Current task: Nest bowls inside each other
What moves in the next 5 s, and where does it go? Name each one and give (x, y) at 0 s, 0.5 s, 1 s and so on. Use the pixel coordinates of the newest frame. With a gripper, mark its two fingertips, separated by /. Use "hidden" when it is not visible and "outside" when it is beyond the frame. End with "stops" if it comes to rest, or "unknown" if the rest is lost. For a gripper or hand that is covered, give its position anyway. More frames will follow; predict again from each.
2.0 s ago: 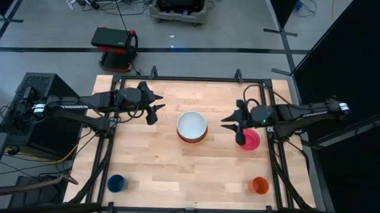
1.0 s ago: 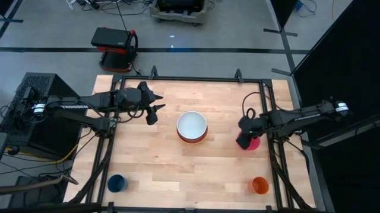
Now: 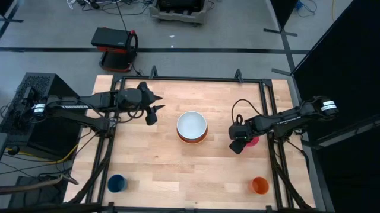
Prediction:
pink bowl: (248, 137) (228, 118) (209, 104) (194, 117) (193, 125) stops
robot's left gripper: (162, 99)/(164, 105) (163, 98)/(165, 105) (163, 98)/(165, 105) (163, 98)/(164, 105) (162, 98)/(164, 105) (162, 99)/(164, 105) (157, 101)/(159, 107) (149, 129)/(148, 135) (131, 160)/(129, 164) (121, 175)/(120, 177) (119, 174)/(119, 178)
robot's right gripper: (238, 143)/(239, 142) (226, 131)/(226, 131) (204, 117)/(204, 117) (197, 128)/(197, 128) (197, 135)/(197, 135) (197, 135)/(196, 132) (200, 131)/(199, 124) (214, 137)/(212, 131) (224, 154)/(223, 149) (221, 150)/(220, 146) (221, 150)/(219, 145)

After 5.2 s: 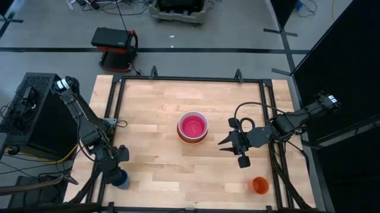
blue cup: (121, 179) (119, 183) (119, 183) (119, 183) (129, 163) (138, 144) (148, 127) (157, 123) (162, 125) (167, 127) (167, 129)
robot's left gripper: (119, 173)/(119, 178) (120, 177)/(120, 181) (119, 169)/(119, 174) (120, 172)/(120, 176) (121, 167)/(121, 167) (140, 139)/(140, 139) (144, 120)/(144, 120) (155, 117)/(155, 117) (164, 119)/(164, 119) stops
robot's right gripper: (220, 149)/(219, 145) (220, 149)/(219, 145) (219, 147)/(218, 143) (219, 147)/(218, 144) (219, 145)/(218, 141) (222, 125)/(223, 124) (234, 115)/(235, 114) (231, 117)/(231, 116) stops

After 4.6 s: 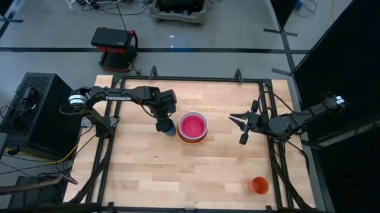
robot's left gripper: (167, 120)/(167, 120) (166, 121)/(166, 121) (168, 119)/(168, 119) (165, 119)/(165, 119) (166, 121)/(166, 121) (169, 119)/(169, 120) (168, 119)/(169, 121) (164, 111)/(165, 116) (158, 108)/(158, 113) stops
robot's right gripper: (229, 117)/(230, 115) (229, 117)/(230, 115) (229, 117)/(230, 115) (228, 116)/(229, 114) (228, 117)/(229, 113) (228, 116)/(229, 114) (228, 117)/(229, 114) (228, 121)/(229, 117) (239, 146)/(239, 144) (247, 160)/(247, 158) (250, 159)/(250, 158)

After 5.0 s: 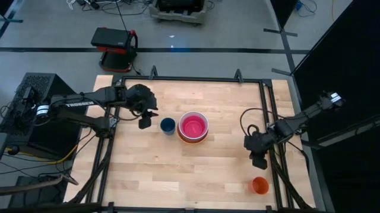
orange cup: (258, 185) (258, 185) (258, 185) (258, 185) (258, 185) (245, 164) (230, 139) (222, 129) (219, 130) stops
robot's right gripper: (250, 159)/(250, 158) (256, 164)/(256, 163) (259, 173)/(259, 171) (259, 182)/(259, 173) (260, 182)/(260, 176) (250, 164)/(250, 164) (228, 133)/(228, 133) (224, 122)/(224, 122) (218, 125)/(218, 125) stops

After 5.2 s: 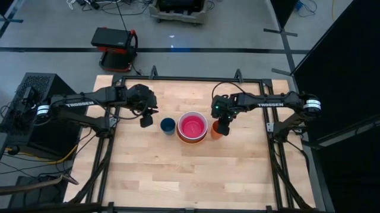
robot's left gripper: (158, 108)/(158, 111) (158, 108)/(158, 111) (158, 108)/(158, 111) (158, 108)/(158, 111) (158, 108)/(158, 111) (156, 105)/(156, 106) (144, 105)/(144, 105) (140, 109)/(140, 109) (140, 108)/(140, 108) (146, 112)/(146, 112) (148, 116)/(148, 116)
robot's right gripper: (220, 124)/(220, 124) (218, 124)/(218, 124) (217, 124)/(217, 124) (217, 125)/(217, 124) (218, 125)/(218, 121) (222, 113)/(222, 111) (231, 110)/(231, 110) (236, 114)/(236, 114) (247, 114)/(247, 114) (244, 116)/(244, 116) (237, 122)/(237, 122)

